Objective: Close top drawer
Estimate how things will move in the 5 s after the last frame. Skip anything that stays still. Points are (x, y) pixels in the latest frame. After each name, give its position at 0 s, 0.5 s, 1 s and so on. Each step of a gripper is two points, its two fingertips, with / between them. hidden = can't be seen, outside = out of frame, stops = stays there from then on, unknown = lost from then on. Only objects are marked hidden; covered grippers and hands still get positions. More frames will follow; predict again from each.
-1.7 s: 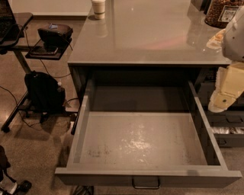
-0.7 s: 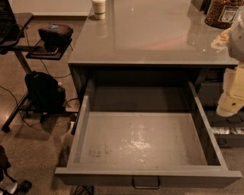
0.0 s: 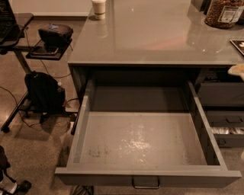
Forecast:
robot gripper with yellow fingers: (230, 71)/(242, 157) (229, 99)/(240, 167) (229, 127)/(237, 177) (229, 155)/(235, 186) (230, 184)/(233, 193) (220, 188)/(223, 193) (211, 193)/(213, 193) (206, 179)/(207, 185) (208, 169)/(210, 174) (213, 165)/(214, 170) (221, 167)/(222, 172)

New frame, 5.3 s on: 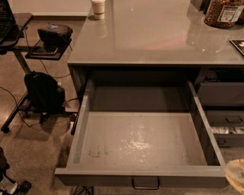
grey drawer with metal handle: (143, 127) (143, 127) (143, 127) (143, 127) (143, 127) (143, 127) (143, 127) (143, 127) (143, 127) (142, 122) (142, 115)
robot gripper with yellow fingers: (227, 168)/(227, 174) (224, 171)/(224, 176) (220, 181)/(221, 186) (218, 191)/(219, 193) outside outside (214, 192)/(215, 193) (208, 189)/(209, 193) (201, 184)/(201, 190) (195, 179)/(195, 184) (184, 169)/(184, 173)

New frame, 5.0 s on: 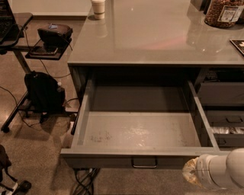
grey drawer with metal handle: (142, 115) (142, 114) (142, 111) (142, 106) (141, 101) (140, 96) (140, 94) (140, 94) (140, 94) (140, 92) (140, 87)
robot gripper with yellow fingers: (184, 169)/(184, 173) (183, 167)/(183, 171) (180, 160)/(180, 164) (176, 153)/(176, 157) (174, 143)/(174, 147) (173, 132)/(173, 136) (175, 122)/(175, 126) (175, 122)/(175, 126) (175, 122)/(175, 126) (176, 118)/(176, 131) (177, 105)/(179, 145)

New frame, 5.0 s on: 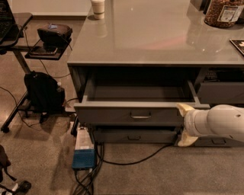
grey drawer with metal handle: (140, 87) (139, 84) (139, 83) (139, 83) (139, 80) stops
robot gripper with yellow fingers: (177, 105)/(179, 145) (176, 102)/(180, 147) (173, 104)/(179, 147) (172, 103)/(179, 145) (172, 99)/(179, 140) (172, 85)/(175, 123) (173, 71)/(172, 107) (176, 75)/(174, 109) (176, 94)/(174, 114) (174, 109)/(174, 115) (170, 111)/(170, 116)

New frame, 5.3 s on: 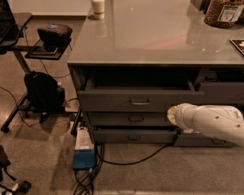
grey drawer with metal handle: (139, 79) (139, 79) (139, 78) (139, 77) (139, 75) (138, 73) stops
robot gripper with yellow fingers: (168, 112)/(168, 116) (166, 105)/(166, 108) (166, 99)/(166, 102) (166, 95)/(166, 99) (166, 93)/(166, 96) (166, 90)/(166, 94) (166, 89)/(166, 93) (167, 89)/(167, 93) (170, 94)/(170, 97) (175, 112)/(175, 116) (176, 125)/(177, 128)

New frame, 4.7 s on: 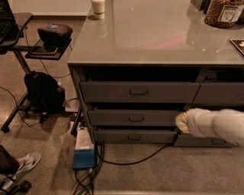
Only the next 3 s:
robot gripper with yellow fingers: (177, 118)/(177, 122) (176, 128)/(177, 132) (171, 123)/(171, 127) (164, 115)/(164, 119) (162, 115)/(162, 119) (161, 109)/(164, 125) (160, 92)/(172, 144)

